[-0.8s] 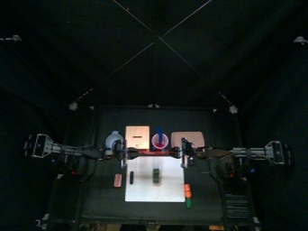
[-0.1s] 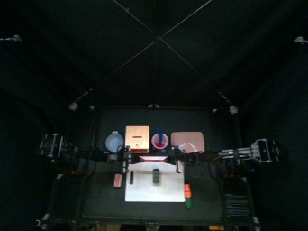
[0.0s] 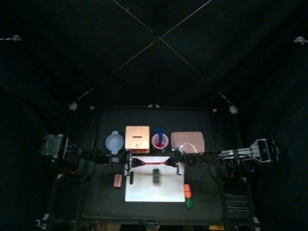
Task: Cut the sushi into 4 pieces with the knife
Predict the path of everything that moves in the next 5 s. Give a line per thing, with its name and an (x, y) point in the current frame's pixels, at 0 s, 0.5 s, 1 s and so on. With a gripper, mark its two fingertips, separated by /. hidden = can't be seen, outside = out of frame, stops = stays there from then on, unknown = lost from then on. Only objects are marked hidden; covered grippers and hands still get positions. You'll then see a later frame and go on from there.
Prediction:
red knife: (151, 163) (154, 170) (155, 171) (156, 171) (156, 171) (156, 172) (156, 173) (156, 173) (157, 173) (156, 172) (155, 177)
sushi roll piece: (156, 171) (156, 171) (156, 171) (157, 169) (157, 167) (157, 165) stops
sushi roll piece: (156, 174) (156, 174) (156, 174) (156, 174) (156, 174) (156, 174) (156, 174) (156, 171) (156, 170) (156, 168) (156, 168)
left gripper: (145, 163)/(145, 164) (146, 169)/(146, 171) (147, 170)/(147, 172) (148, 169)/(148, 171) (148, 170)/(148, 172) (148, 171)/(148, 173) (147, 172)/(147, 174) (147, 172)/(147, 174) (148, 172)/(148, 174) (147, 171)/(147, 173) (146, 176)/(146, 177)
right gripper: (164, 162)/(164, 164) (166, 169)/(166, 171) (166, 170)/(166, 172) (166, 170)/(166, 172) (167, 171)/(167, 173) (167, 171)/(167, 173) (167, 172)/(167, 174) (166, 172)/(166, 174) (167, 173)/(167, 174) (167, 171)/(167, 173) (167, 176)/(167, 178)

